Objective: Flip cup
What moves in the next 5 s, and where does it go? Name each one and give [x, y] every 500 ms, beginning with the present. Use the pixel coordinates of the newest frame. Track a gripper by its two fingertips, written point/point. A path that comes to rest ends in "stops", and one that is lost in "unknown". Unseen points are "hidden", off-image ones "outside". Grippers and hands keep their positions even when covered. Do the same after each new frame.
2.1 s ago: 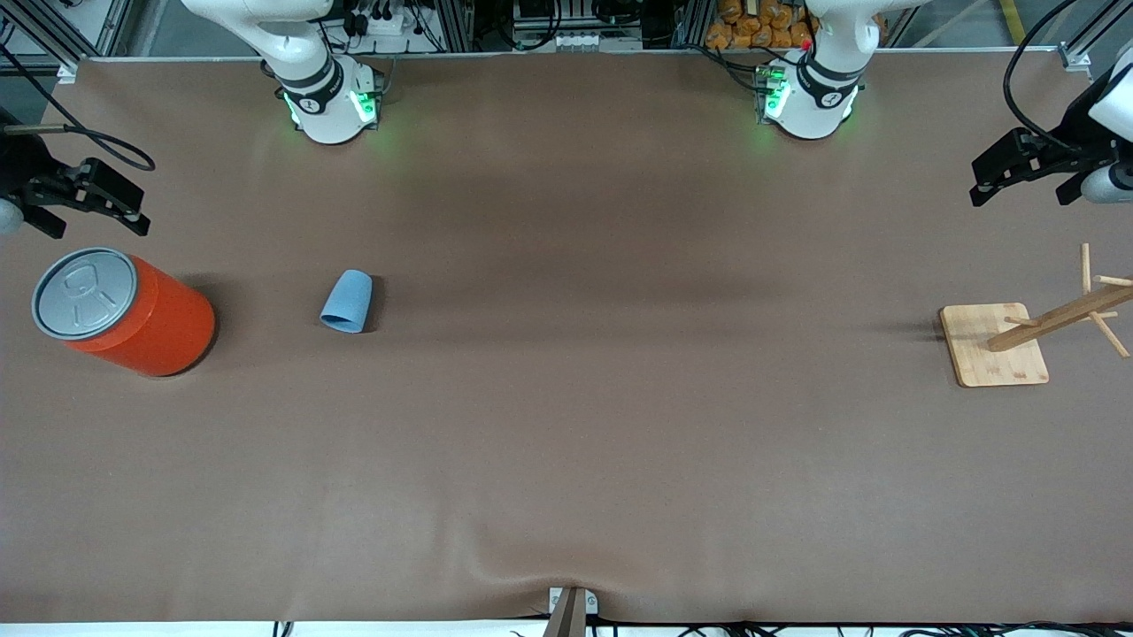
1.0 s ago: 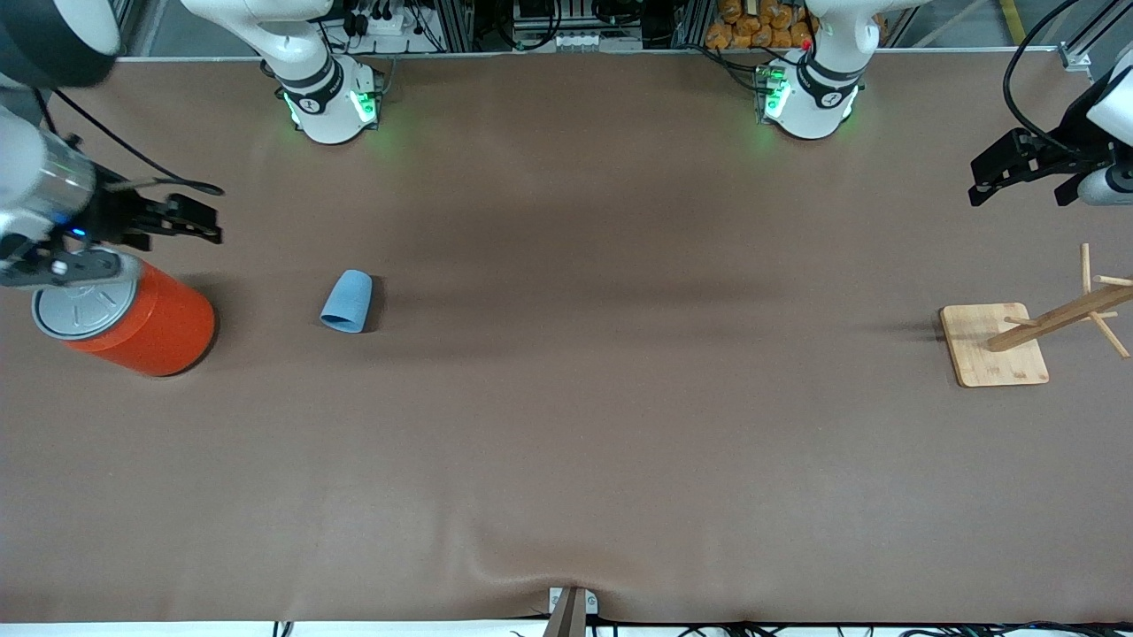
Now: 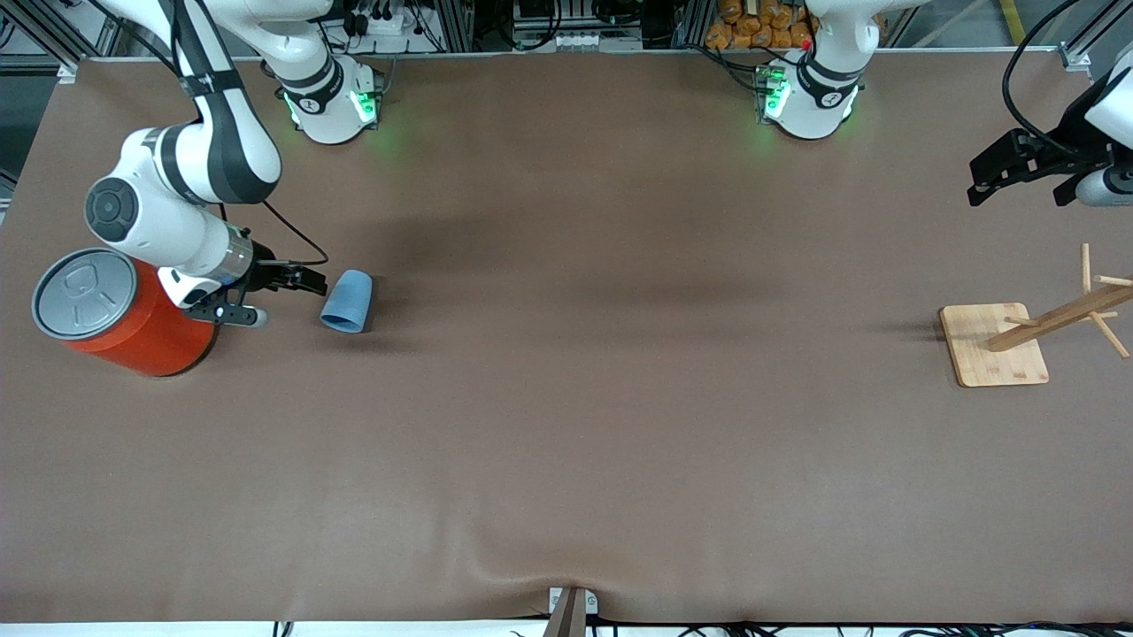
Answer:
light blue cup: [349, 301] [349, 301] [349, 301] [349, 301] [372, 309] [407, 318] hidden [605, 301] [619, 296] stops
robot's left gripper: [974, 200]/[1052, 200] [974, 200]/[1052, 200] [974, 200]/[1052, 200] [974, 201]/[1052, 200] [971, 205]/[1049, 205] [972, 205]/[1049, 205] [973, 205]/[1051, 205] [973, 205]/[1051, 205] [973, 206]/[1051, 205] [968, 210]/[1045, 210] [924, 225]/[995, 229]
robot's right gripper: [276, 285]/[320, 290] [301, 300]/[342, 307] [316, 306]/[357, 313] [327, 309]/[361, 315] [336, 315]/[374, 317] [437, 338]/[479, 327] [564, 334]/[594, 302] [618, 323]/[632, 288] stops

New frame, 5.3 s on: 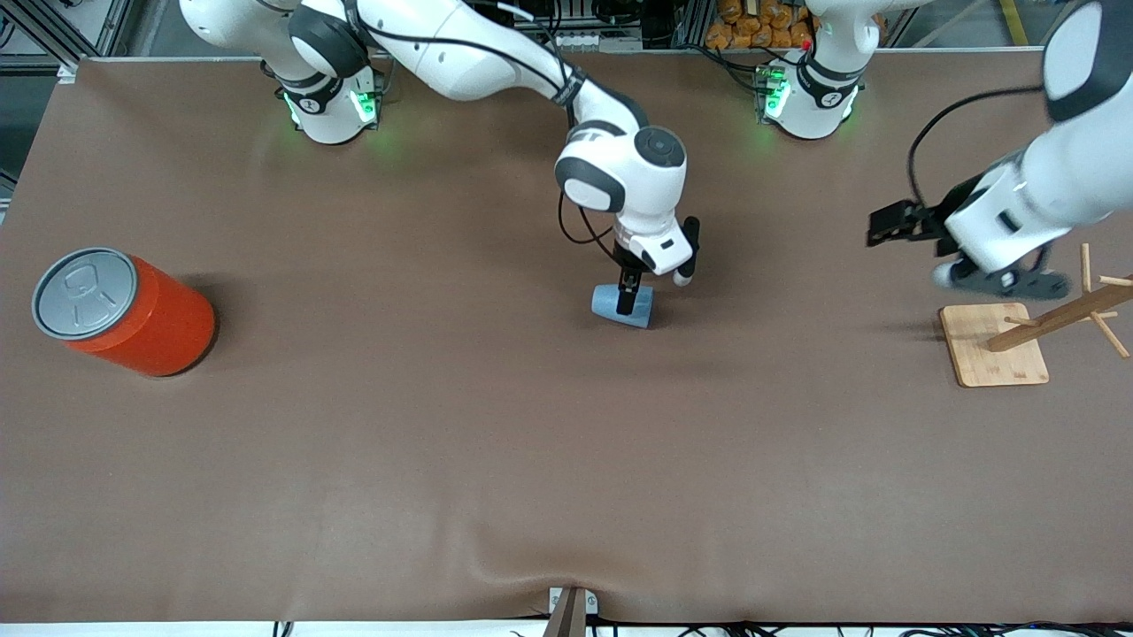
robot's left gripper: [872, 240]/[935, 248] [794, 277]/[839, 286] [753, 284]/[790, 293] [722, 292]/[747, 303] [687, 285]/[702, 298] [674, 289]/[685, 300] [653, 287]/[662, 297] [651, 289]/[660, 298] [642, 290]/[649, 297] [638, 294]/[640, 296] [632, 294]/[633, 295]
robot's right gripper: [622, 313]/[629, 274] [581, 297]/[600, 253] [408, 363]/[454, 321] [256, 391]/[317, 363] [138, 337]/[204, 338] [90, 207]/[155, 219] [101, 228]/[168, 233] [94, 231]/[163, 236] stops

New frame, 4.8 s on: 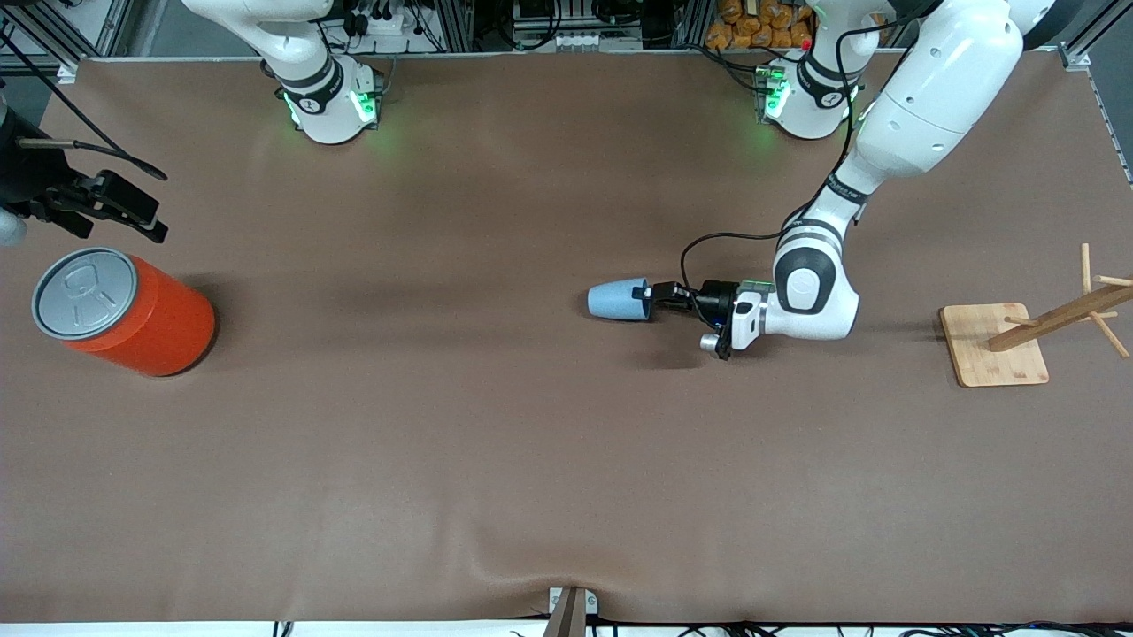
light blue cup: [620, 299] [625, 311] [687, 322] [818, 346] [836, 342] stops
robot's left gripper: [632, 293]/[632, 293] [636, 303]/[637, 303] [692, 315]/[694, 315] [804, 335]/[807, 336] [827, 331]/[829, 332] [829, 331]/[831, 332] [821, 337]/[848, 342] [854, 340]/[911, 350] [937, 318]/[1004, 324] [949, 262]/[1025, 263] [957, 249]/[1035, 249]
robot's right gripper: [92, 232]/[161, 236] [91, 232]/[160, 236] [90, 232]/[159, 236] [90, 232]/[159, 236] [90, 231]/[159, 236] [89, 231]/[158, 236] [87, 231]/[156, 236] [86, 231]/[155, 236] [75, 235]/[148, 233] stops

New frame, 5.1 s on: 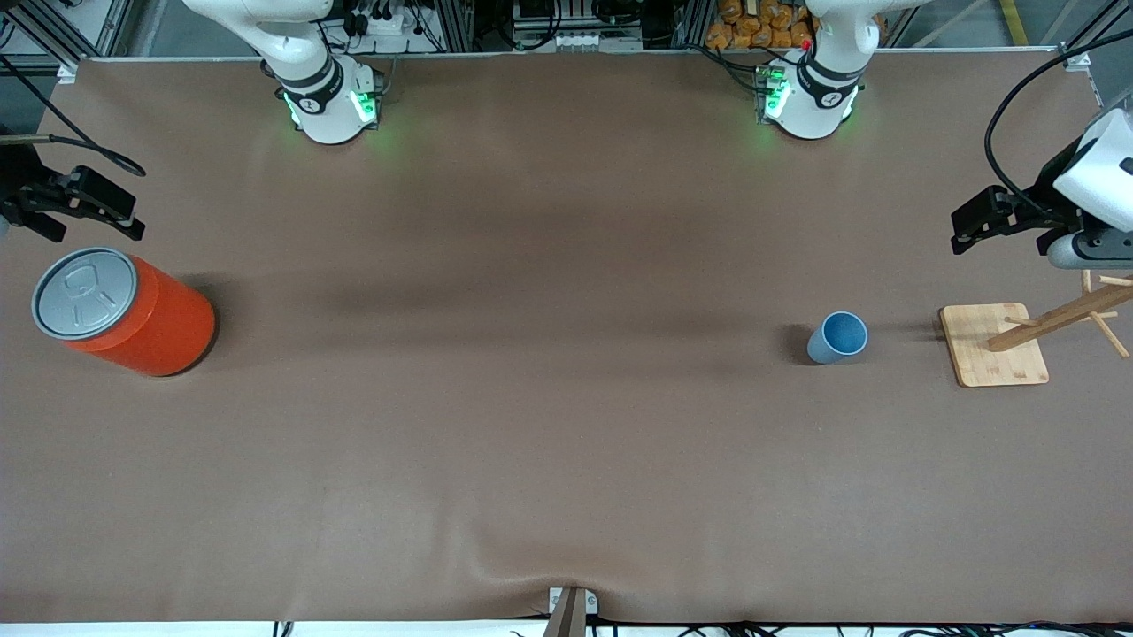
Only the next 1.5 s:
robot's left gripper: [957, 248]/[1035, 248] [972, 234]/[1054, 234] [972, 215]/[1053, 214] [980, 192]/[1061, 188]

